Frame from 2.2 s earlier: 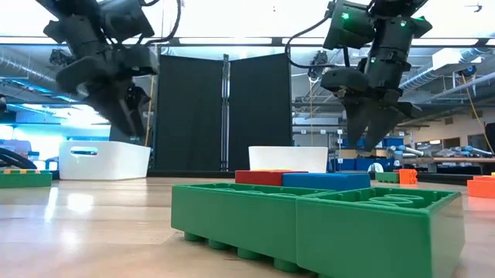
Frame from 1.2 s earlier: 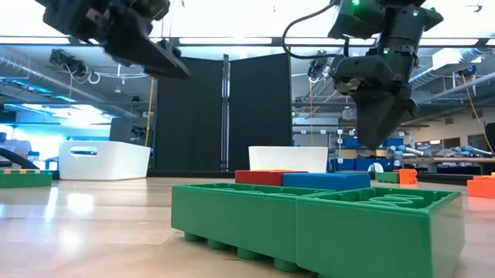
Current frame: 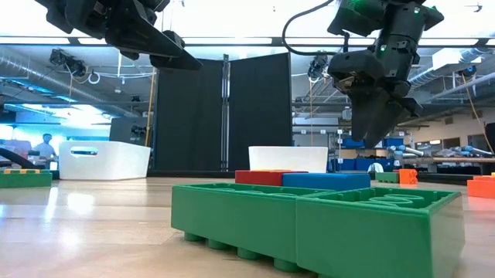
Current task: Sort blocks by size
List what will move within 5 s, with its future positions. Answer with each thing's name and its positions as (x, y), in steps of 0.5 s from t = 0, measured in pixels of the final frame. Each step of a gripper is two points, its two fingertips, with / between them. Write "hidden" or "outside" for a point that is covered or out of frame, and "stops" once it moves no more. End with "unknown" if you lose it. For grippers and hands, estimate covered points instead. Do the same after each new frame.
red-orange toy brick: (484, 187) (484, 187) (484, 187) (484, 187) (484, 187) (484, 187) (482, 187) (432, 166) (334, 118) (264, 68) (243, 43)
robot's left gripper: (199, 67)/(179, 53) (199, 68)/(178, 55) (197, 67)/(173, 51) (197, 66)/(173, 49) (196, 67)/(173, 49) (198, 69)/(180, 50) (198, 70)/(182, 51) (201, 78)/(199, 69) (200, 77)/(202, 69) (206, 66)/(209, 54) (218, 40)/(217, 27)
robot's right gripper: (356, 142)/(369, 148) (391, 140)/(403, 141) (413, 137)/(422, 138) (416, 135)/(428, 138) (460, 141)/(450, 144) outside/(478, 181) outside/(491, 200) (463, 187)/(452, 183) (311, 110)/(317, 123) (248, 60)/(257, 81) (230, 25)/(236, 51)

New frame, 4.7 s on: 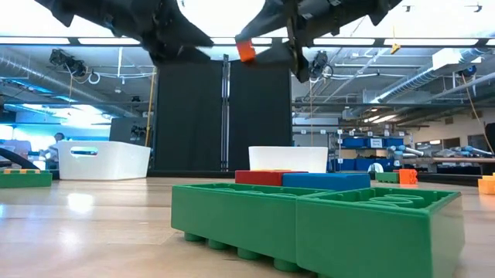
red-orange toy brick: (246, 50) (241, 38) (238, 29) (237, 26) (237, 25) (233, 29) (229, 35) (217, 44) (176, 58) (65, 68) hidden
robot's left gripper: (211, 56)/(213, 41) (226, 39)/(227, 25) (238, 33)/(241, 18) (239, 29)/(241, 18) (239, 28)/(241, 19) (239, 27)/(241, 17) (239, 27)/(241, 19) (238, 32)/(240, 25) (189, 59)/(190, 49) (38, 93)/(45, 87) outside
robot's right gripper: (236, 42)/(244, 64) (229, 20)/(235, 45) (229, 18)/(234, 44) (229, 15)/(234, 42) (229, 14)/(234, 42) (227, 8)/(233, 43) (227, 9)/(233, 44) (246, 10)/(250, 45) (299, 65)/(310, 87) (311, 95)/(322, 111) (323, 105)/(332, 122)

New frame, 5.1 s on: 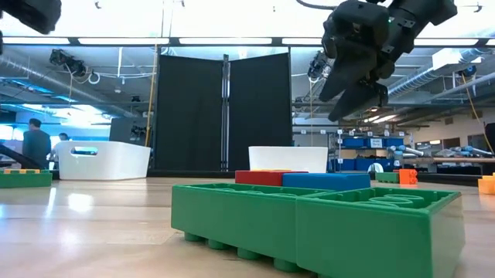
robot's left gripper: outside outside outside outside outside outside (67, 16)/(36, 6) (162, 24)/outside (207, 45)/(217, 35) (206, 85)/(211, 77) (183, 84)/(184, 81)
robot's right gripper: (321, 102)/(330, 120) (298, 75)/(309, 101) (284, 56)/(297, 86) (282, 55)/(295, 84) (283, 55)/(295, 84) (284, 56)/(294, 83) (284, 56)/(294, 83) (295, 47)/(299, 78) (336, 72)/(344, 93) (314, 63)/(328, 79) (315, 97)/(334, 102)

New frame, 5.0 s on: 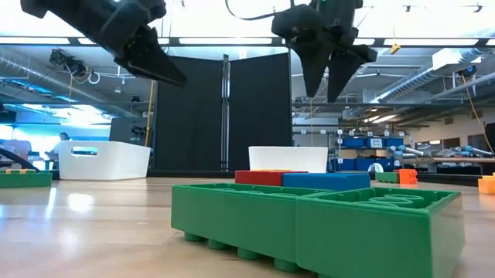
green toy brick: (381, 236) (381, 236) (381, 236) (381, 236) (381, 236) (375, 237) (362, 241) (359, 242) (367, 239) (410, 225) (452, 212)
robot's left gripper: (183, 84)/(184, 81) (181, 89)/(180, 91) (182, 89)/(183, 87) (189, 81)/(190, 75) (195, 71)/(198, 62) stops
robot's right gripper: (315, 97)/(334, 102) (325, 97)/(352, 101) (340, 85)/(368, 92) (359, 63)/(400, 81) (392, 59)/(419, 108) (413, 172)/(434, 196) (415, 196)/(428, 195) (362, 146)/(390, 181) (398, 185)/(417, 201) (488, 202)/(483, 183) (438, 105)/(434, 113)

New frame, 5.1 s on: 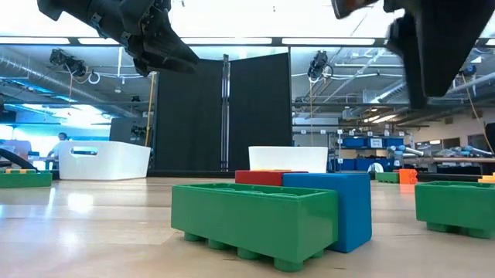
green toy brick: (460, 209) (460, 209) (460, 209) (428, 189) (380, 167) (331, 144) (282, 121) hidden hidden hidden hidden
robot's left gripper: (195, 72)/(198, 62) (193, 73)/(196, 64) (195, 70)/(197, 60) (201, 59)/(203, 48) (202, 55)/(205, 44) (199, 61)/(202, 54) (189, 64)/(199, 60) (190, 64)/(199, 60) (191, 65)/(199, 60) (193, 61)/(202, 56) (199, 63)/(204, 55)
robot's right gripper: (439, 96)/(417, 108) outside/(394, 143) outside/(417, 221) (455, 198)/(412, 190) (283, 61)/(290, 63) (265, 79)/(276, 81) (275, 126)/(284, 128) (281, 161)/(289, 162) (275, 161)/(292, 163) (276, 116)/(291, 121) (278, 62)/(288, 68)

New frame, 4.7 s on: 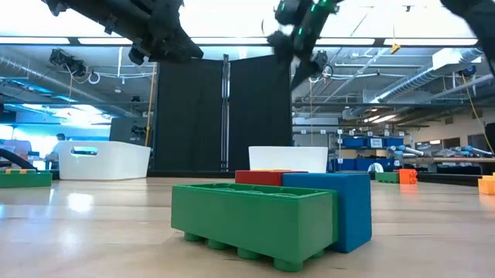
yellow-orange toy brick: (22, 176) (22, 176) (22, 176) (22, 176) (22, 176) (22, 176) (22, 176) (22, 176) (24, 176) (35, 172) (55, 161)
robot's left gripper: (194, 61)/(203, 55) (193, 67)/(197, 59) (144, 84)/(145, 83) (108, 101)/(104, 102) (102, 113)/(97, 112) (105, 118)/(93, 120) (89, 134)/(55, 134) (52, 155)/(6, 149) (54, 180)/(6, 179) (52, 182)/(18, 182) (55, 177)/(37, 178)
robot's right gripper: (275, 79)/(290, 87) (282, 77)/(285, 79) (300, 84)/(301, 85) (305, 85)/(305, 85) (306, 84)/(306, 84) (304, 83)/(304, 84) (303, 84)/(303, 85) stops

